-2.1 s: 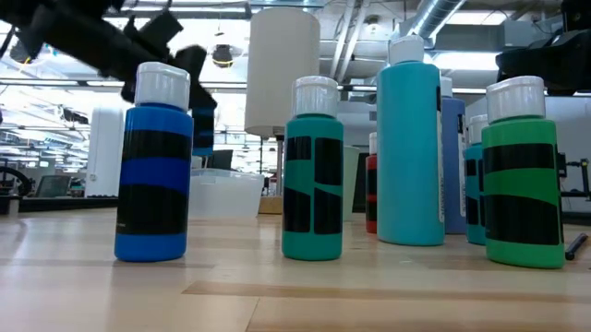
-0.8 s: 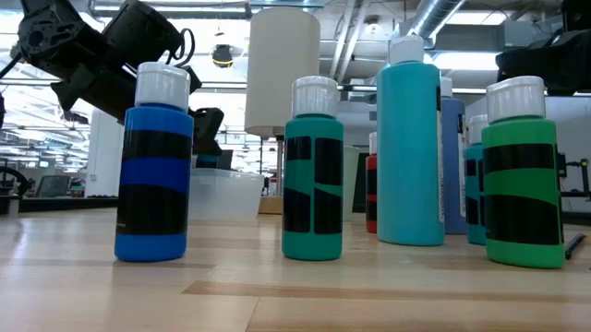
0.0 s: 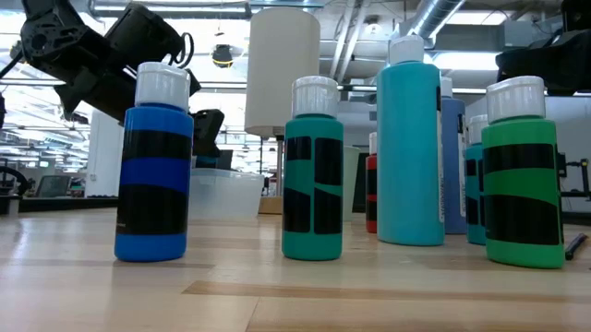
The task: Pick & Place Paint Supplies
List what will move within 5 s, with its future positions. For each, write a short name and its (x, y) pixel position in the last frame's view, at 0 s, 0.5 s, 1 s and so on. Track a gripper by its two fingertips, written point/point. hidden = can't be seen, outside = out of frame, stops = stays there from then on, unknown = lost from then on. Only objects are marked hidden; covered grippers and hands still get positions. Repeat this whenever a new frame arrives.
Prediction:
small turquoise paint bottle: (207, 173) (200, 180) (200, 180) (199, 181) (197, 182) (197, 184) stops
left gripper: (218, 155)/(206, 154) (212, 161)/(200, 160) (212, 161)/(200, 160) (213, 161)/(198, 160) (218, 146)/(195, 146) (231, 105)/(217, 113) (247, 97)/(240, 104) (303, 31)/(288, 43) (313, 34)/(312, 57) (301, 76)/(308, 103) outside

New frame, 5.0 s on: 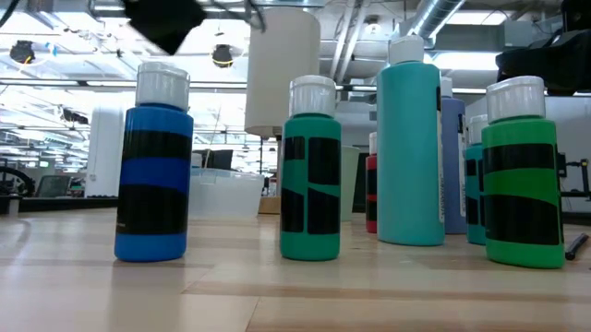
small blue paint bottle: (155, 163) (155, 163) (155, 163) (161, 164) (174, 159) (186, 124) (184, 124) (171, 155) (170, 170) (174, 180) (175, 183)
left gripper: outside outside (134, 50)/(206, 98) (158, 75)/(213, 109) (186, 81)/(217, 101) (195, 74)/(204, 84) (191, 91)/(185, 93) (180, 124)/(172, 124) (180, 139)/(172, 139) (186, 149)/(177, 149) (188, 154)/(180, 153)

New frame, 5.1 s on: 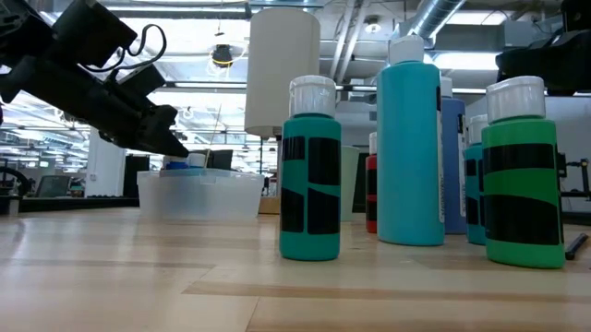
left gripper: (188, 155)/(180, 154) (188, 155)/(180, 154) (189, 154)/(180, 154) (189, 153)/(179, 154) (189, 152)/(176, 152) (200, 135)/(183, 136) (241, 31)/(238, 53) outside (297, 33)/(286, 41) (315, 32)/(334, 78) (333, 63)/(354, 105)

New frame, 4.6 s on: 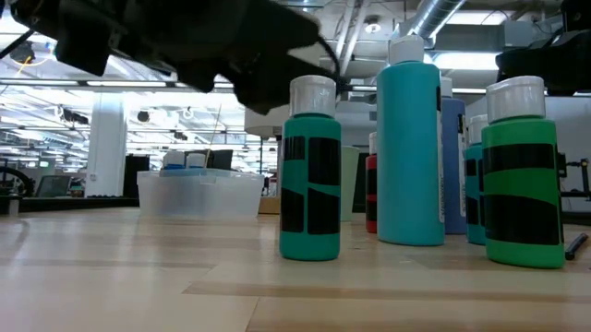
small teal-green paint bottle: (310, 170) (310, 170) (321, 139) (274, 85) (207, 128) (188, 163) (187, 172) (183, 177) (180, 181) stops
left gripper: (319, 32)/(345, 87) (336, 70)/(356, 110) (341, 71)/(342, 87) (288, 47)/(280, 51) (220, 107)/(210, 107) (203, 140)/(192, 139) (201, 148)/(190, 148) (197, 154)/(186, 153) (193, 159)/(183, 158) stops

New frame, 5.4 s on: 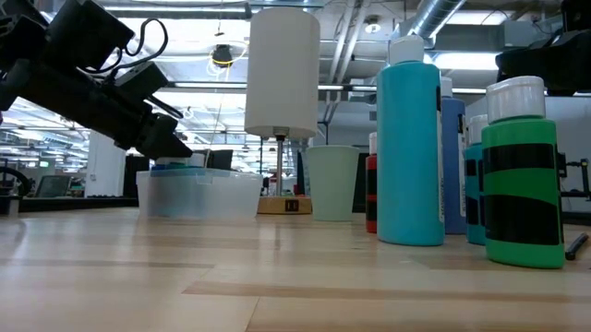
left gripper: (192, 155)/(177, 155) (192, 153)/(176, 153) (193, 144)/(174, 144) (195, 114)/(176, 117) (196, 77)/(182, 84) outside outside outside outside outside outside
right gripper: (497, 60)/(499, 80) (497, 60)/(499, 80) (497, 60)/(499, 80) (497, 60)/(499, 80) (497, 60)/(499, 80) (497, 60)/(499, 80) (497, 60)/(499, 80) (497, 54)/(498, 80) (498, 39)/(497, 82) (496, 14)/(498, 77) (467, 3)/(493, 60)

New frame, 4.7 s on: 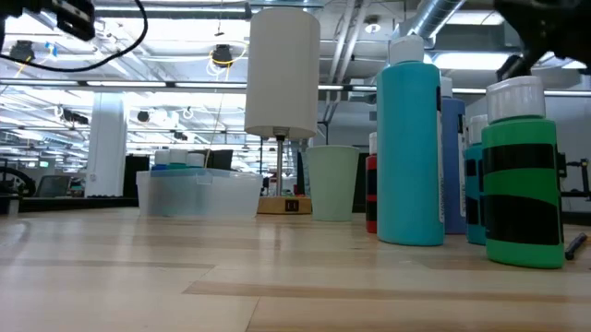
tall periwinkle paint bottle: (444, 158) (444, 158) (444, 158) (444, 158) (442, 158) (439, 158) (393, 114) (332, 76) (276, 93) (218, 131) (216, 146)
right gripper: (495, 4)/(499, 76) (448, 3)/(489, 50) (428, 29)/(438, 73) (434, 84)/(434, 83) (439, 101)/(428, 91) (438, 98)/(426, 93) (397, 63)/(385, 61) (334, 31)/(323, 30) (278, 50)/(267, 49) (222, 91)/(211, 89) (220, 107)/(209, 105)

